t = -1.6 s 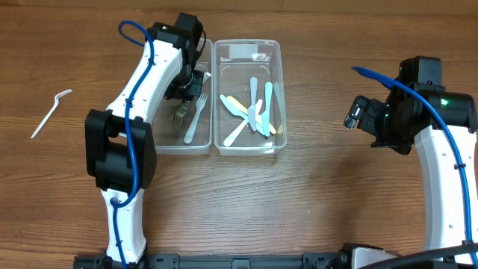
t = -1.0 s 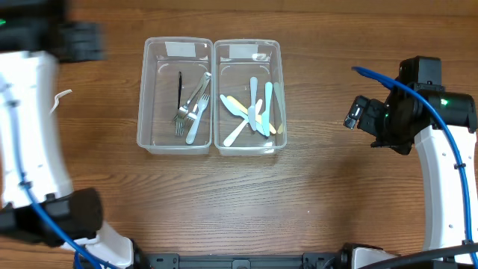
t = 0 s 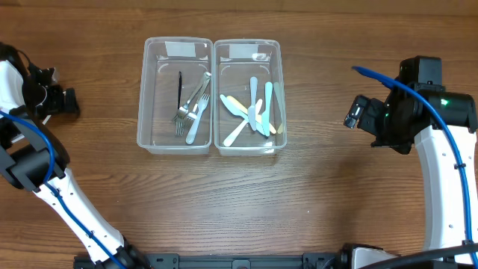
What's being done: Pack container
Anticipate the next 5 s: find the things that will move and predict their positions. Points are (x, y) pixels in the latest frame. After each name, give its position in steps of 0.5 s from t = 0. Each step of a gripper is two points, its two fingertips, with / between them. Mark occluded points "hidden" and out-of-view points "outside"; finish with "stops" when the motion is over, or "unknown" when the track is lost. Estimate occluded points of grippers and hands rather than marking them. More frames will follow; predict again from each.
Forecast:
white plastic fork: (52, 111) (57, 105) (63, 98) (64, 80) (85, 58) (174, 66) (188, 110) stops
robot's left gripper: (48, 117)/(80, 110) (56, 112)/(79, 110) (66, 111)/(69, 111) (69, 114)/(69, 114) (82, 54)/(82, 54) (184, 71)/(184, 71) (189, 100)/(194, 101) (173, 75)/(202, 82) (127, 9)/(174, 15) (97, 17)/(146, 19) (79, 69)/(132, 68)
robot's right gripper: (347, 120)/(383, 137) (347, 118)/(383, 136) (347, 119)/(383, 136) (347, 118)/(383, 136) (347, 115)/(383, 132) (347, 116)/(383, 133) (347, 117)/(383, 134) (347, 110)/(383, 126) (319, 37)/(359, 40) (330, 48)/(372, 51) (346, 94)/(392, 97)

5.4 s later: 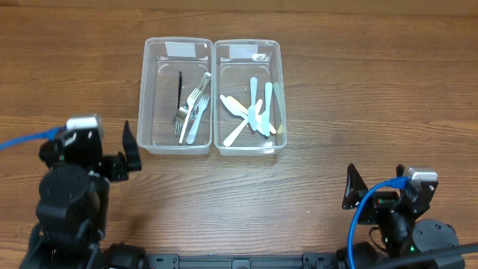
robot's left gripper: (71, 128)/(125, 124) (77, 156)/(127, 153) (78, 163)/(128, 160) (78, 163)/(128, 160) (78, 163)/(128, 160) (78, 163)/(128, 160) (78, 163)/(128, 160) (78, 163)/(128, 160) (92, 159)/(140, 160) (115, 146)/(158, 151) (117, 146)/(159, 151)
robot's right gripper: (349, 166)/(395, 167) (348, 173)/(392, 174) (347, 177)/(391, 179) (364, 159)/(408, 167) (351, 141)/(393, 145) (343, 146)/(383, 150) stops

